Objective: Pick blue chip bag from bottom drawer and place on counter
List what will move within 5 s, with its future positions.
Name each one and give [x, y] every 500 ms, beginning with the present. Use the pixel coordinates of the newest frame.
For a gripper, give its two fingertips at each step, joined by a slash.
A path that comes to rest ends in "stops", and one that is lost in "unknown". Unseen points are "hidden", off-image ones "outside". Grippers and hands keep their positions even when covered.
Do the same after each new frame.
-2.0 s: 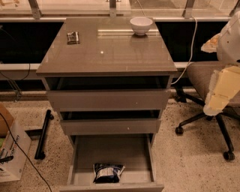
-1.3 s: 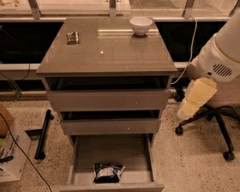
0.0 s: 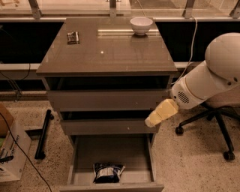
robot gripper with yellow fingers: [149, 124]/[175, 93] [140, 131]/[168, 108] [131, 138]/[160, 122] [126, 142]/[155, 131] [121, 145]/[151, 137] [120, 152]/[149, 149] [119, 154]/[148, 153] [117, 151]/[146, 151] [116, 150]/[144, 152] [116, 153]/[143, 157] [116, 156]/[141, 163]

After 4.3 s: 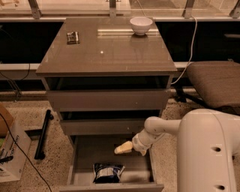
blue chip bag: [108, 173] [108, 173] [108, 173] [108, 173] [108, 173] [109, 173] [112, 170] [116, 166] [123, 168] [132, 166] [141, 150]
robot gripper with yellow fingers: [116, 152]/[144, 155] [116, 155]/[142, 161] [113, 160]/[138, 167] [110, 164]/[134, 172] [110, 169]/[128, 175] [113, 174]/[123, 177] [118, 172]/[123, 174] [122, 169]/[126, 171] [132, 172]/[135, 171] [143, 170]/[146, 167] [155, 153]/[158, 148]

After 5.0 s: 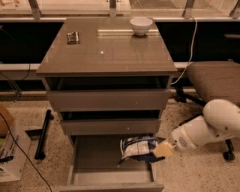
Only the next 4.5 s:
blue chip bag: [141, 150] [147, 121] [154, 93] [156, 80] [151, 71] [139, 58] [127, 50] [116, 46] [113, 47] [113, 49]
robot gripper with yellow fingers: [155, 153]/[158, 148] [164, 121]/[168, 115] [173, 90]/[177, 81] [172, 75]/[177, 66] [162, 64]/[166, 58] [148, 50]/[152, 46] [136, 43]/[139, 39] [126, 38]/[128, 35] [120, 37]/[128, 29] [116, 39]/[131, 24]

